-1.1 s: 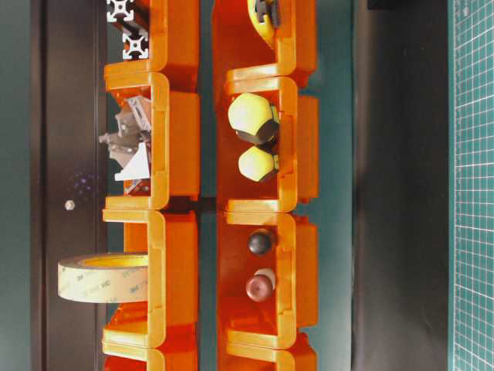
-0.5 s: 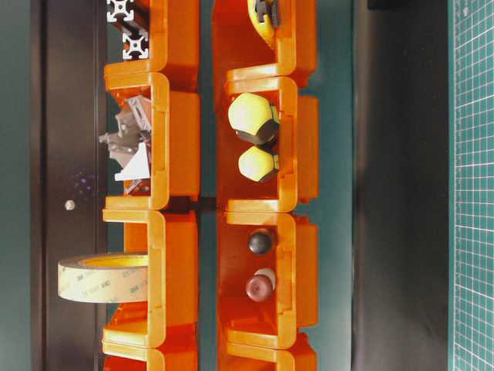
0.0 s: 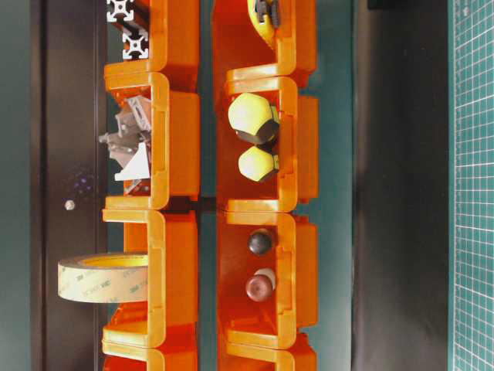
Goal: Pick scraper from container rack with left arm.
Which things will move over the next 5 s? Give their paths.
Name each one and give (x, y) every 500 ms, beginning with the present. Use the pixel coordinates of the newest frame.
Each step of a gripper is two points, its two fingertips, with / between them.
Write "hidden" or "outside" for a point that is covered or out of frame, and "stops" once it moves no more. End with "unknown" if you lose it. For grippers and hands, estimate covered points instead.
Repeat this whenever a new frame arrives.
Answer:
wooden-handled metal scraper: hidden hidden hidden hidden hidden hidden hidden hidden (228, 356) (291, 261) (378, 188)
black two-finger gripper: outside outside outside outside outside outside outside outside outside (199, 292)/(249, 320) (315, 197)/(352, 210)

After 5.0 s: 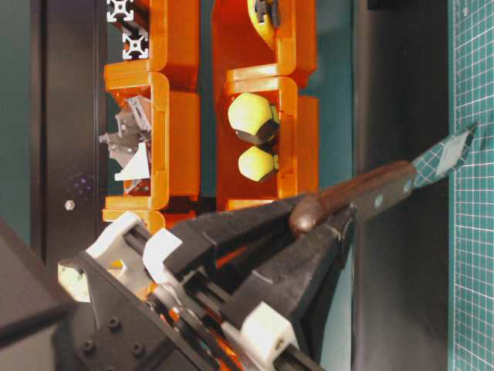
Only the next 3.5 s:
wooden-handled metal scraper: (378, 188) (410, 165) (428, 181) (450, 240) (484, 188) (488, 166) stops
black two-finger gripper: (315, 197)/(352, 210) (292, 150)/(387, 186) (327, 205)/(416, 211) (360, 256)/(393, 266) outside outside outside outside

